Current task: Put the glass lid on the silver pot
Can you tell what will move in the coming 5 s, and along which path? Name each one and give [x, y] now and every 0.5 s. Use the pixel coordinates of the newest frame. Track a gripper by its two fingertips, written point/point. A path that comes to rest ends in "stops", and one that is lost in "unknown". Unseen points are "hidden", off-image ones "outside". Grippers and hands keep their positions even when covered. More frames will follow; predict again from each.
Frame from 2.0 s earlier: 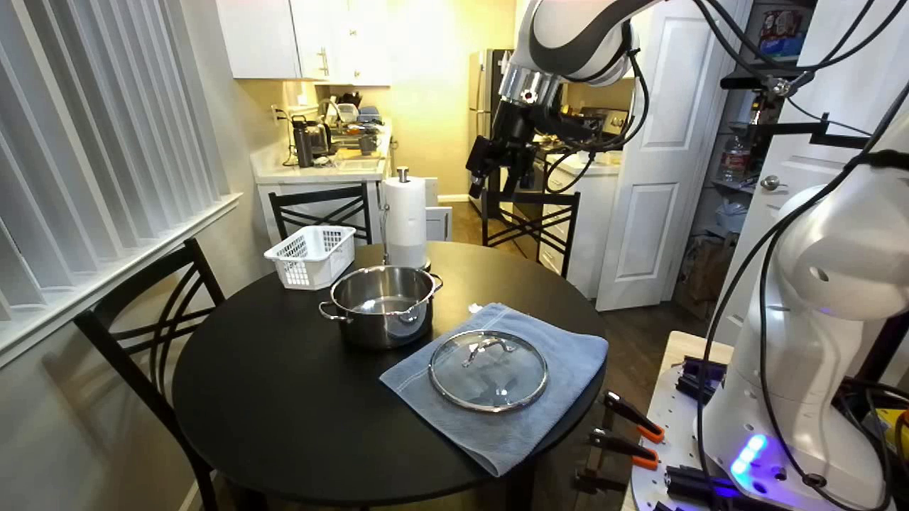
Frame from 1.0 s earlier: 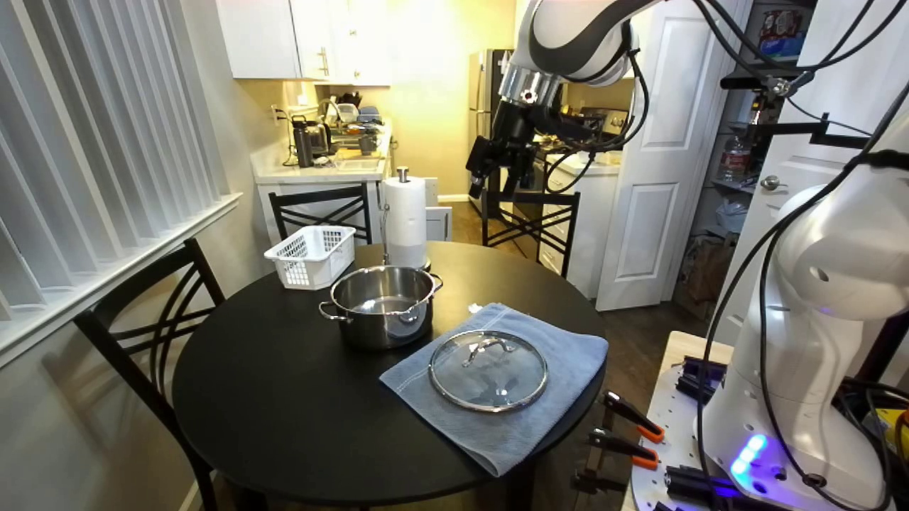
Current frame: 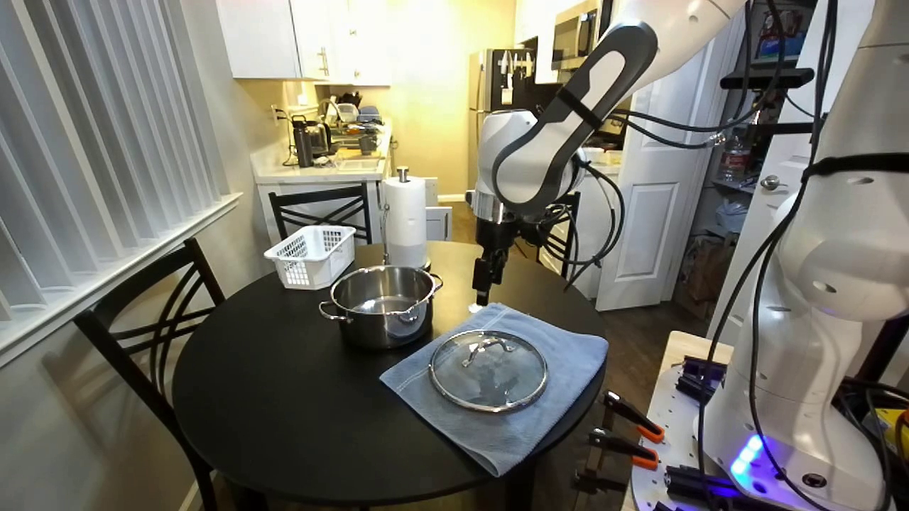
glass lid: [487, 369] [487, 369] [487, 369] [487, 369] [487, 369] [487, 369] [487, 369] [487, 369] [487, 369] [484, 365] [483, 349]
gripper: [496, 284]/[482, 304] [489, 298]/[490, 324] [469, 299]/[480, 326] [468, 301]/[480, 328] [471, 310]/[487, 336] [474, 335]/[495, 359] [475, 334]/[497, 356] [473, 338]/[498, 355] [478, 345]/[492, 354] [486, 351]/[488, 353] [484, 339]/[486, 341]

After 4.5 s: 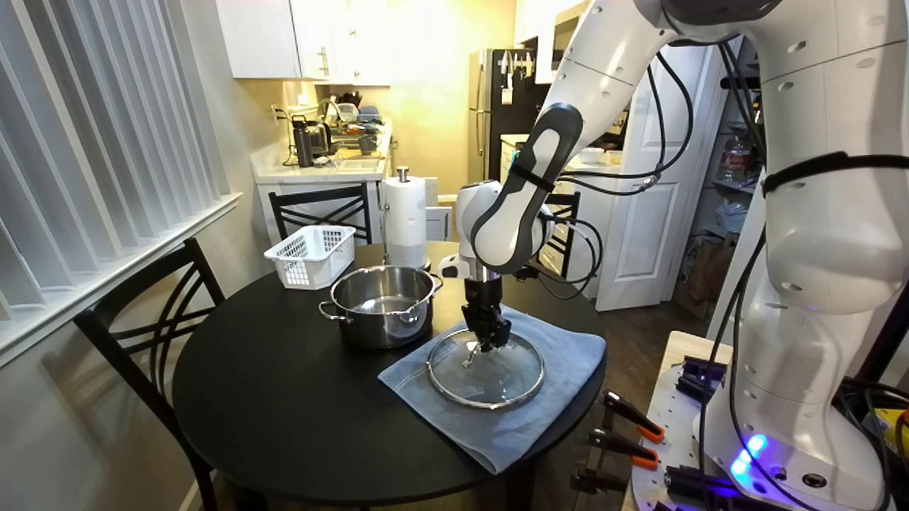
glass lid: [484, 366] [483, 350] [479, 326] [455, 293] [425, 274] [407, 272] [396, 278] [389, 280] [385, 268] [384, 275] [383, 282]
gripper: [486, 352]/[488, 353] [483, 340]/[486, 342] [481, 311]/[484, 313] [460, 277]/[463, 279] [423, 257]/[425, 259] [410, 255]/[411, 256] [399, 265]/[400, 266] [391, 266]/[392, 267] [387, 256]/[388, 257] [387, 274]/[388, 275] [385, 273]/[386, 274]

